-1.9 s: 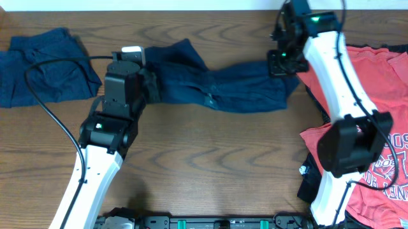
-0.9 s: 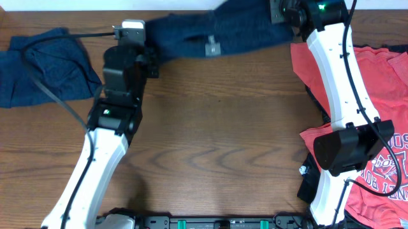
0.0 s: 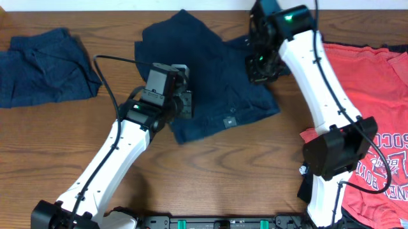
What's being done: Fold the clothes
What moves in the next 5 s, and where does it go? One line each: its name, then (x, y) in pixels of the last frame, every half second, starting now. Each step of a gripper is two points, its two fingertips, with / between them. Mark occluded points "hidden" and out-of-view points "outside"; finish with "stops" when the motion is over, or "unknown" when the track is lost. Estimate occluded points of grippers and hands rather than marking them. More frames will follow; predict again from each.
navy shorts with grey tag: (209, 79) (211, 82) (212, 81) (212, 81) (207, 86) (202, 91) (199, 94) stops
robot's left gripper: (183, 98)/(195, 99) (191, 107)/(195, 107) (195, 134)/(196, 134) (193, 151)/(193, 151) (164, 139)/(164, 139) (114, 126)/(114, 126) (137, 123)/(143, 117) (157, 127)/(167, 120) (191, 145)/(204, 140) (210, 157)/(226, 153) (209, 158)/(226, 154)
robot's right gripper: (258, 82)/(259, 82) (254, 90)/(276, 88) (282, 67)/(294, 68) (291, 59)/(291, 59) (285, 60)/(285, 60) (276, 62)/(276, 62) (272, 64)/(273, 63) (271, 65)/(284, 64) (277, 74)/(296, 76) (299, 73)/(322, 79) (284, 87)/(305, 92)

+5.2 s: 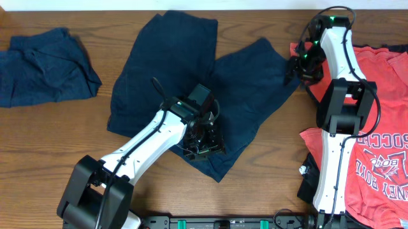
navy shorts with grey tag: (198, 94) (198, 94) (198, 94) (202, 93) (201, 93) (195, 80) (190, 70) stops
robot's left gripper: (209, 159)/(226, 154) (210, 159)/(227, 154) (211, 157)/(228, 152) (201, 170)/(212, 167) (200, 163)/(201, 163) (178, 136)/(179, 136) (154, 112)/(154, 112) (139, 104)/(141, 102) (153, 131)/(164, 120) (183, 142)/(200, 131) (183, 152)/(201, 138)
robot's right gripper: (286, 84)/(300, 88) (293, 84)/(293, 84) (295, 85)/(295, 85) (303, 75)/(303, 75) (296, 78)/(296, 78) (293, 82)/(293, 82) (281, 87)/(281, 87) (269, 78)/(269, 78) (268, 75)/(268, 75) (269, 71)/(269, 71) (272, 71)/(272, 71)

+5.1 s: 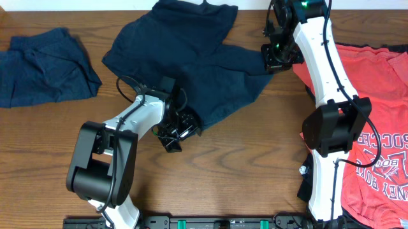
navy shorts with grey tag: (187, 69) (185, 66) (182, 62) (179, 59) (175, 55) (176, 54) (193, 53) (222, 51) (222, 54) (220, 58) (222, 57)
robot's left gripper: (182, 149)/(200, 136) (172, 139)/(184, 129) (174, 130)/(175, 129) (160, 117)/(161, 117) (144, 103)/(145, 103) (145, 105)/(146, 105) (155, 93)/(155, 93) (151, 66)/(151, 65) (138, 34)/(139, 33) (142, 41)/(143, 41) (142, 55)/(143, 55)
robot's right gripper: (272, 72)/(272, 72) (272, 72)/(272, 72) (272, 70)/(272, 70) (275, 65)/(275, 65) (270, 57)/(270, 57) (282, 41)/(282, 41) (303, 42)/(303, 42) (323, 28)/(323, 28) (335, 31)/(335, 31) (331, 27)/(331, 27) (306, 41)/(306, 41)

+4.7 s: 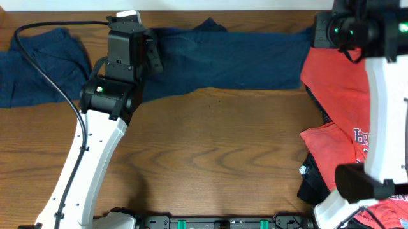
navy shorts with grey tag: (220, 60) (224, 55) (227, 50) (231, 46) (230, 66) (230, 87) (228, 95) (229, 53) (239, 11) (233, 41) (225, 55)
robot's left gripper: (141, 44)/(142, 44) (145, 57)/(146, 57) (145, 33)/(146, 33) (153, 39)/(154, 39) (179, 62)/(181, 62) (191, 53)/(192, 53) (199, 67)/(200, 67) (164, 12)/(165, 12) outside (169, 32)/(170, 32) (176, 76)/(177, 76)
robot's right gripper: (323, 30)/(323, 30) (304, 40)/(304, 40) (319, 3)/(319, 3) outside (396, 18)/(396, 18) (343, 28)/(343, 28) (300, 51)/(300, 51) outside outside (319, 20)/(319, 20) (308, 46)/(308, 46)

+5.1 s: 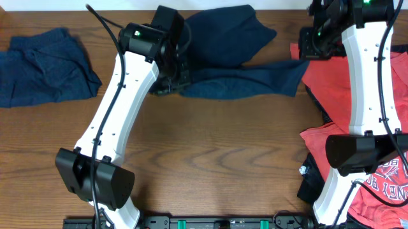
navy shorts with grey tag: (223, 57) (215, 76) (220, 95) (222, 99) (227, 92) (218, 86) (213, 84) stops
robot's left gripper: (179, 86)/(180, 86) (174, 112)/(191, 107) (170, 126)/(193, 120) (165, 119)/(170, 116) (160, 112)/(160, 112) (154, 85)/(155, 85) (128, 94)/(141, 82) (117, 96)/(131, 85) (132, 145)/(145, 136) (137, 157)/(152, 147) (139, 154)/(155, 144)
robot's right gripper: (307, 54)/(307, 54) (295, 68)/(295, 68) (278, 77)/(306, 79) (283, 94)/(287, 94) (276, 85)/(282, 85) (273, 84)/(285, 81) (270, 83)/(294, 78) (279, 89)/(297, 86) (280, 111)/(297, 111) (272, 129)/(289, 130) (284, 135)/(301, 141)

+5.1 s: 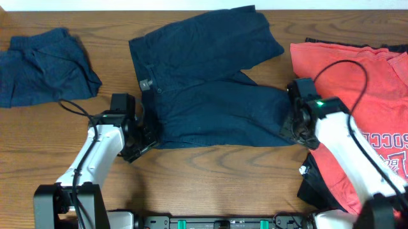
robot's left gripper: (141, 153)/(157, 143) (147, 141)/(163, 130) (154, 150)/(171, 138) (153, 150)/(170, 137) (161, 144)/(162, 144) (162, 142)/(162, 142) (154, 133)/(155, 133) (147, 135)/(148, 134) (149, 137)/(150, 137) (154, 135)/(155, 135) (154, 135)/(155, 135)
robot's right gripper: (288, 133)/(305, 140) (300, 132)/(312, 146) (299, 134)/(311, 149) (295, 133)/(305, 145) (302, 131)/(302, 131) (302, 130)/(302, 130) (311, 122)/(311, 122) (299, 123)/(321, 136) (283, 122)/(303, 135) (260, 152)/(282, 164) (276, 147)/(301, 164)

